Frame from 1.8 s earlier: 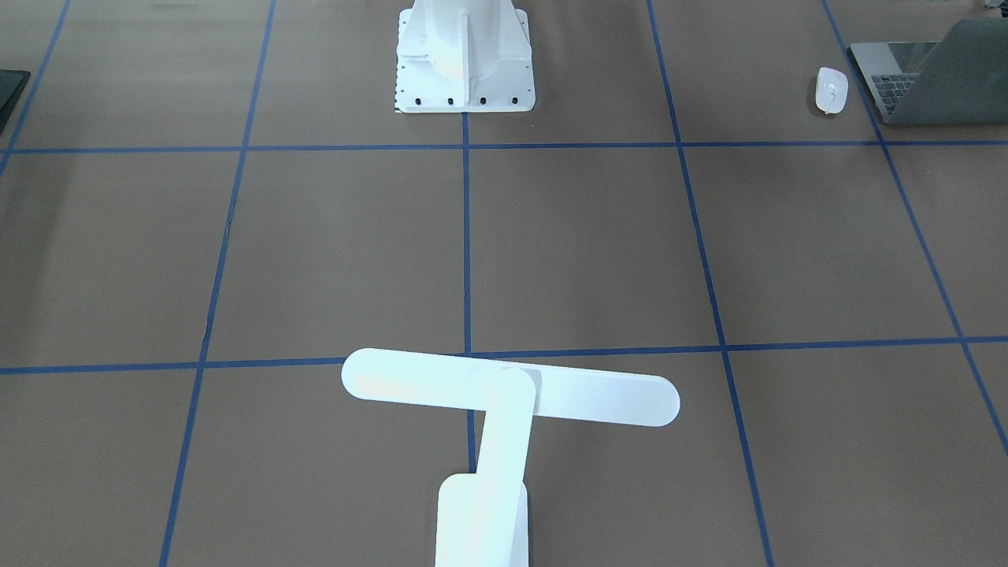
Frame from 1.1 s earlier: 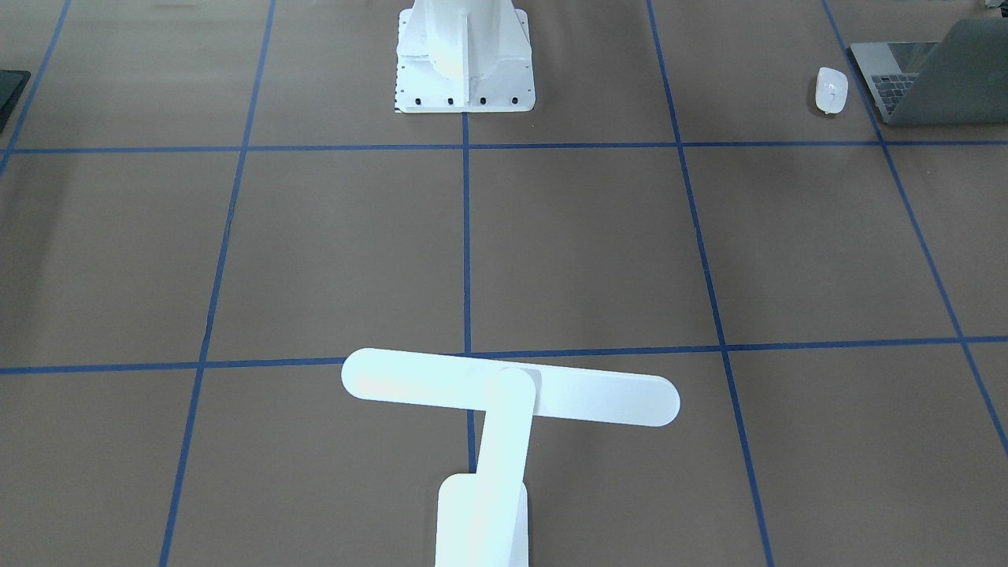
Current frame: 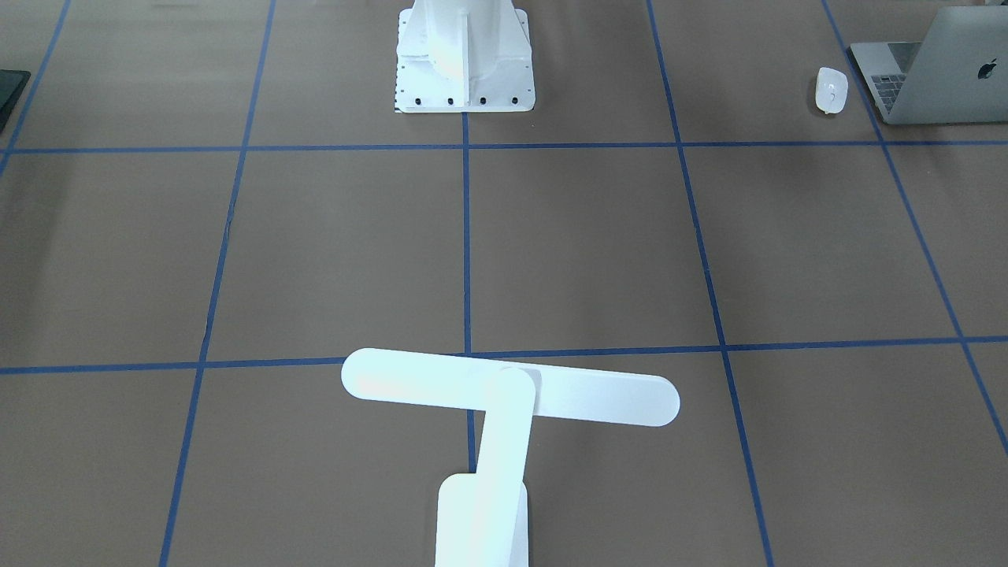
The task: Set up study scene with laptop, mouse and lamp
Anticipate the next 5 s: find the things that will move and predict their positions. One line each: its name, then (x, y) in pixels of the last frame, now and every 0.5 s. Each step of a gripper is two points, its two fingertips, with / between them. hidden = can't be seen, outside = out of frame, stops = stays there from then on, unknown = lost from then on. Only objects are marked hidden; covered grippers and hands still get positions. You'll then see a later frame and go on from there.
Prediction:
grey laptop: (948, 71) (960, 77) (971, 84) (980, 112) (985, 161) (990, 209) (967, 244) (924, 246) (817, 265) (698, 288) (644, 312)
robot's left gripper: outside outside outside outside outside outside outside outside (884, 246)/(887, 249) (758, 251)/(759, 254) (681, 266)/(682, 270)

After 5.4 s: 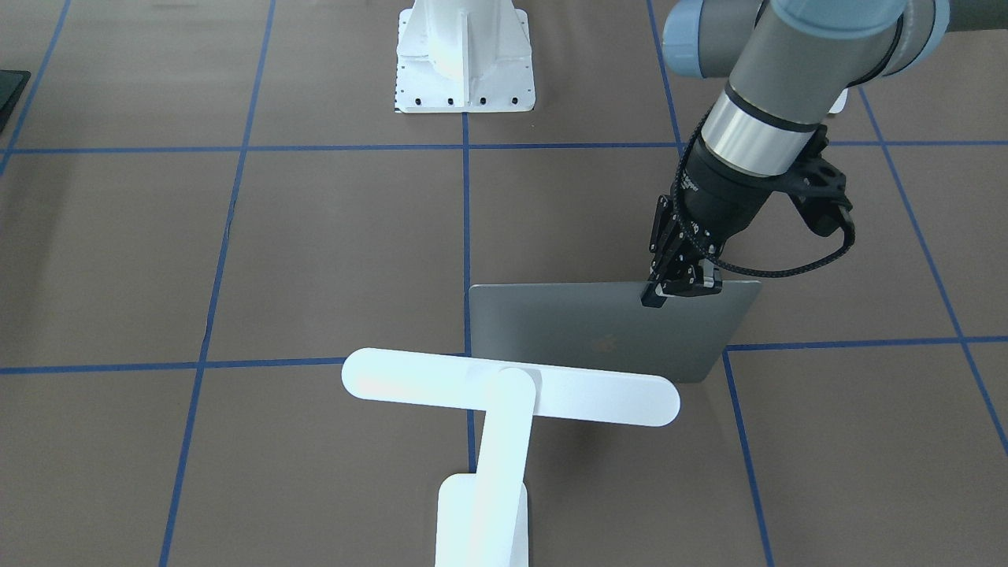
grey laptop: (610, 331) (591, 352) (573, 373) (564, 383) stops
robot's left gripper: (649, 301)/(649, 304) (620, 343)/(621, 346) (604, 373)/(605, 376) (599, 376)/(600, 379) (600, 368)/(604, 387) (603, 334)/(613, 387) (678, 262)/(676, 304) (802, 187)/(780, 207) (911, 126)/(868, 127) (960, 95)/(902, 85) (937, 103)/(885, 89)

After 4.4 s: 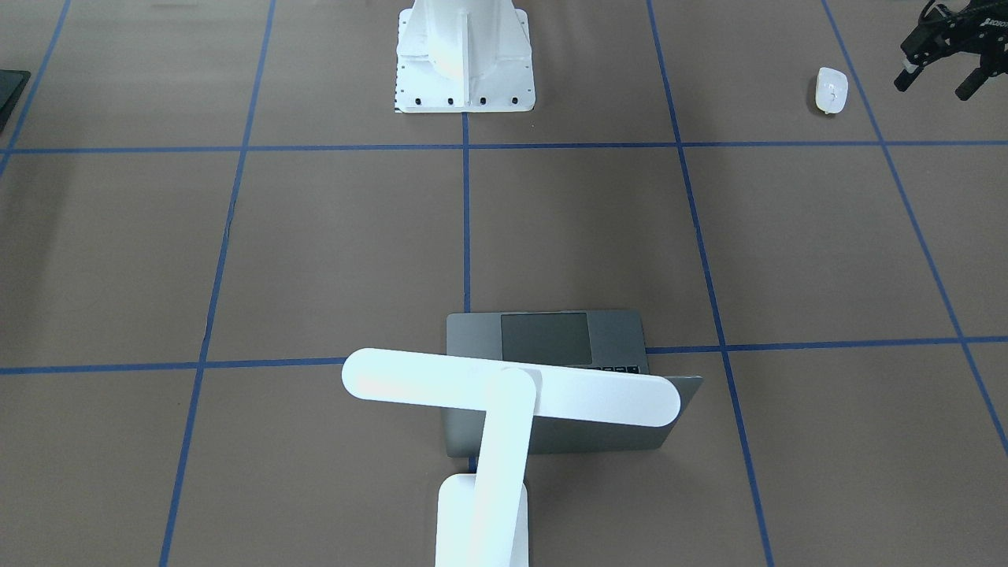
robot's left gripper: (958, 98)/(900, 89) (947, 101)/(893, 88) (895, 105)/(851, 82) (874, 97)/(827, 80) (885, 73)/(837, 58) (889, 71)/(843, 56) (885, 82)/(841, 66) (870, 87)/(826, 73) (862, 91)/(819, 78) (859, 93)/(816, 80) (855, 98)/(813, 85)

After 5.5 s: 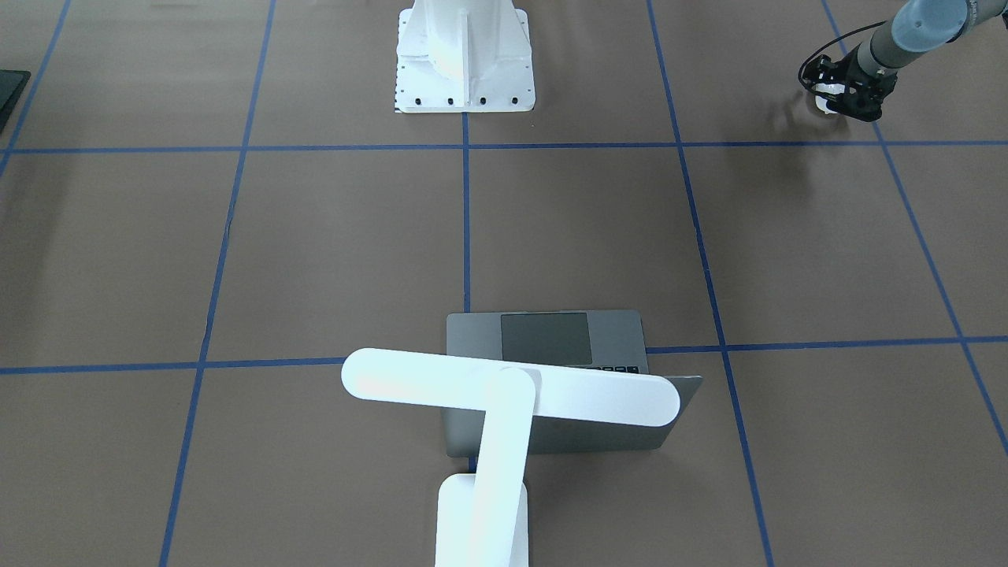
robot's left gripper: (851, 99)/(810, 86) (844, 98)/(803, 83) (850, 104)/(807, 90) (867, 121)/(823, 104) (903, 153)/(856, 134) (929, 162)/(879, 144) (969, 167)/(917, 154) stops

